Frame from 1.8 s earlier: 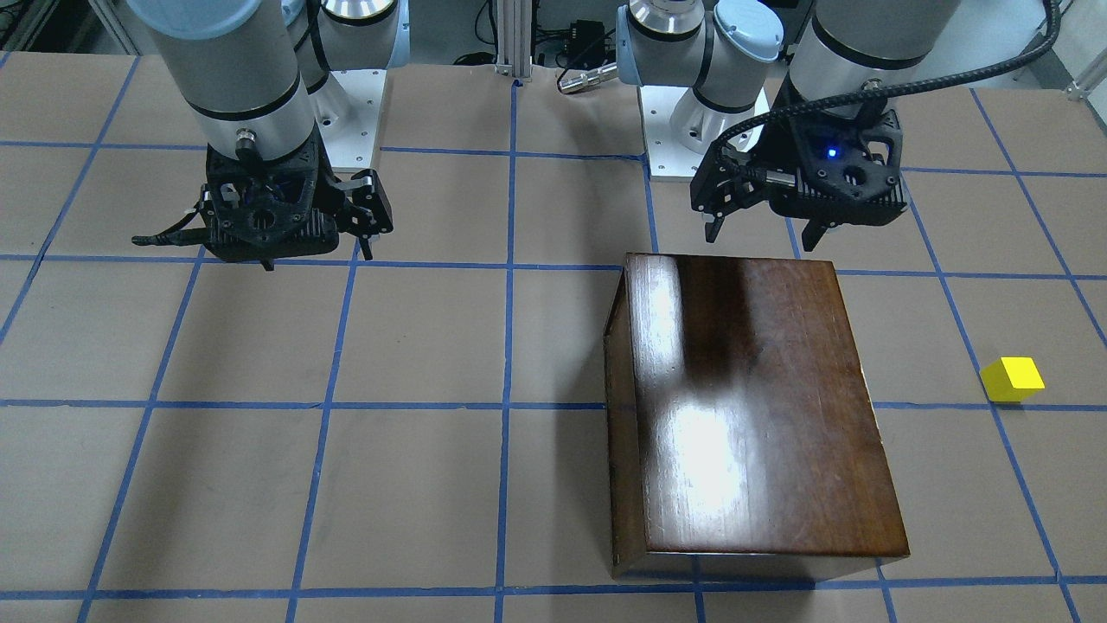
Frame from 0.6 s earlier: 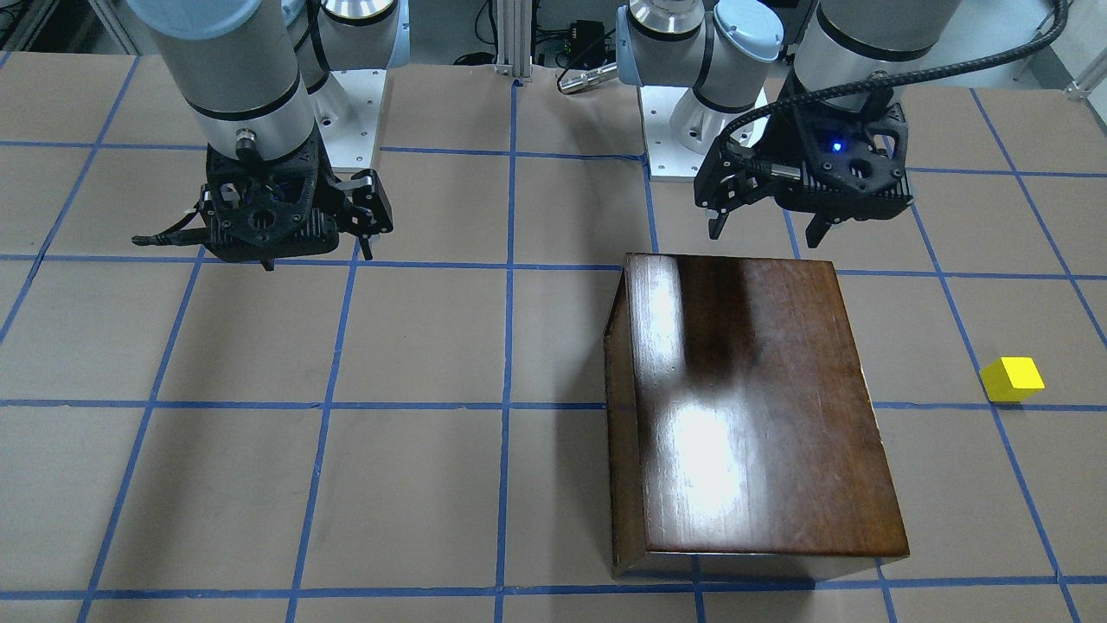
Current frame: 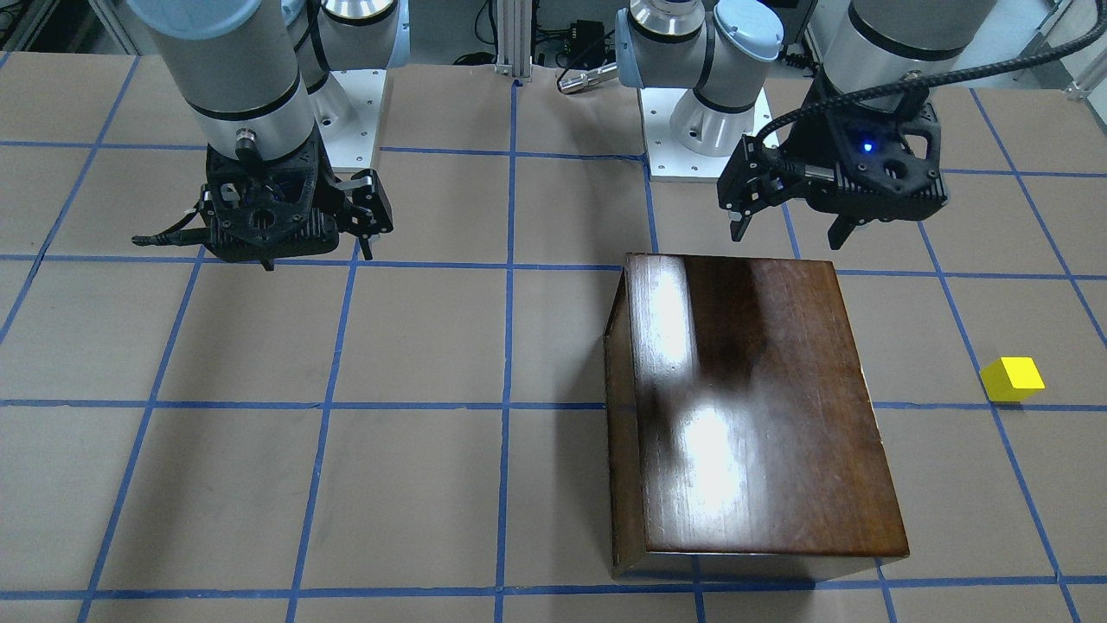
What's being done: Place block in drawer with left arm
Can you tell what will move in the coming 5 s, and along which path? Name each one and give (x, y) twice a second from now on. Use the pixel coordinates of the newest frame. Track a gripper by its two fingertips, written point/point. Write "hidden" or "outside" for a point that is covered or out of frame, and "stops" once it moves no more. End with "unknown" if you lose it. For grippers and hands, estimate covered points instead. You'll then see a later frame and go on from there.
light wooden drawer with dark front: hidden hidden hidden hidden hidden hidden (766, 417) (779, 417) (798, 417) (847, 417) (872, 417)
robot's left gripper: (829, 243)/(740, 236) (932, 259)/(844, 253) (1007, 296)/(930, 290) (984, 357)/(920, 344) (940, 402)/(887, 383) (914, 417)/(866, 399) (906, 425)/(859, 408) (909, 428)/(862, 411) (940, 422)/(891, 407) (981, 408)/(935, 396) (1006, 397)/(960, 386)

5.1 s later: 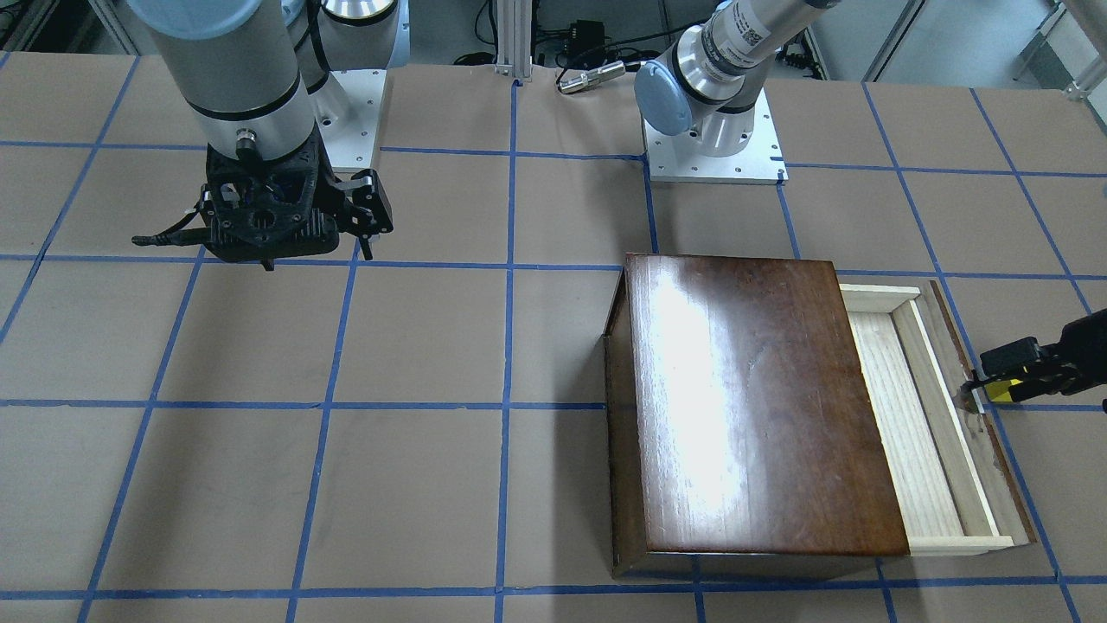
robot's left gripper: (1009, 396)/(963, 385) (1020, 390)/(973, 378) (1050, 338)/(997, 325) (1065, 262)/(1004, 249) (1063, 189)/(994, 181) (974, 197)/(900, 196) (839, 219)/(759, 222) (825, 236)/(743, 240) (833, 236)/(750, 240) (854, 238)/(769, 238) (961, 223)/(876, 215)

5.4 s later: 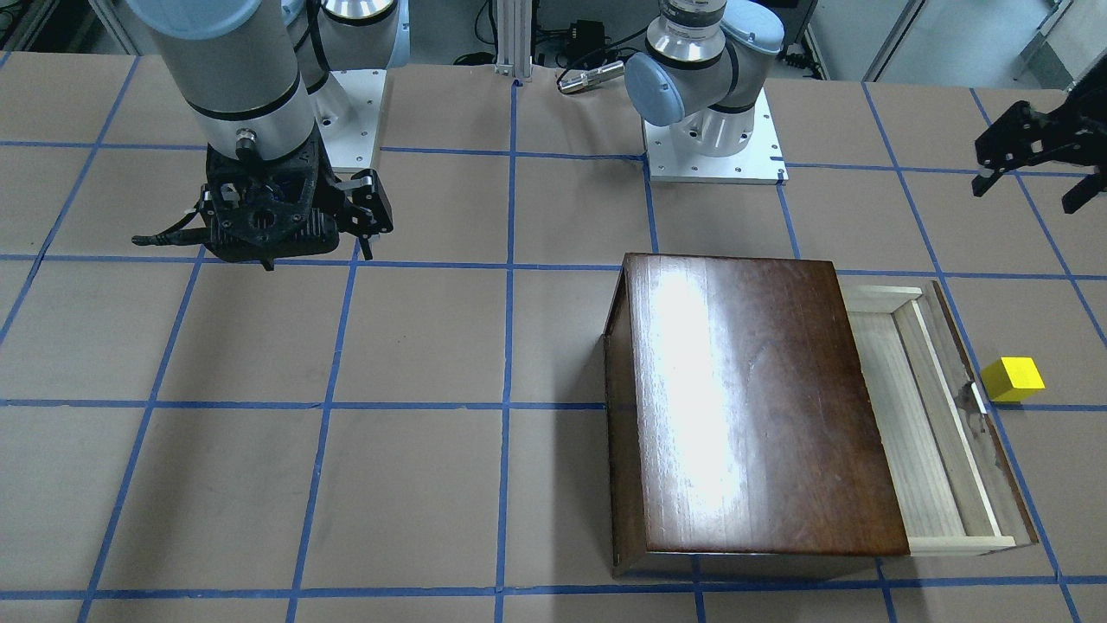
robot's left gripper: (1058, 208)/(974, 193) outside/(1051, 186) outside/(1076, 240) (1103, 356)/(1061, 300) (1066, 384)/(1037, 329) (1050, 397)/(1022, 343) (1030, 402)/(1004, 348) (1017, 407)/(991, 354) (1010, 404)/(990, 362) stops

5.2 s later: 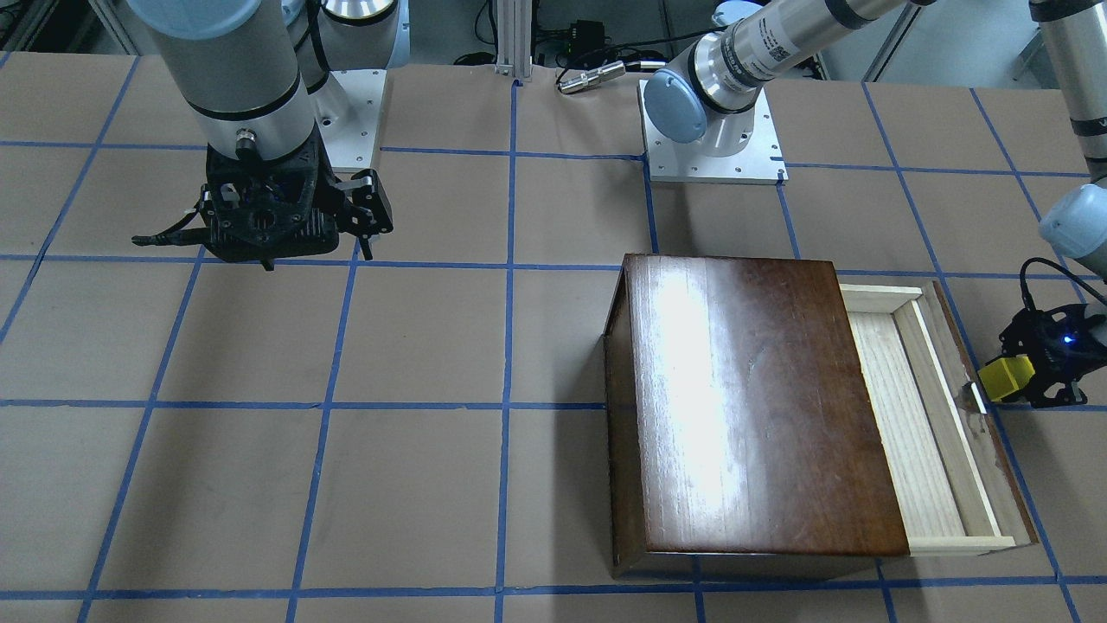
yellow block: (1007, 377) (1035, 363) (1062, 348) (1039, 352) (970, 372) (927, 384) (904, 391) stops
robot's left gripper: (1005, 399)/(991, 369) (1017, 397)/(1002, 367) (1061, 375)/(1042, 343) (1061, 375)/(1038, 339) (966, 403)/(946, 363) (915, 413)/(900, 373) (930, 413)/(899, 350) (963, 324)/(911, 257) (964, 238)/(890, 183) (953, 211)/(869, 187) (890, 220)/(806, 214)

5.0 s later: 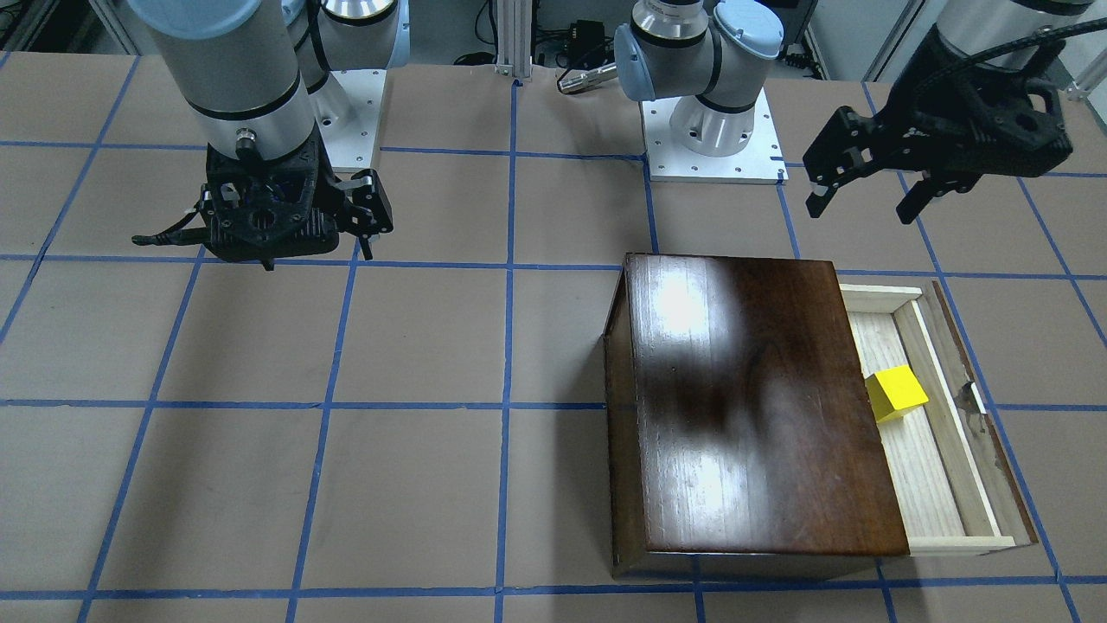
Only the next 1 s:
robot's left gripper: (897, 219)/(814, 212) (810, 230)/(728, 229) (788, 247)/(702, 242)

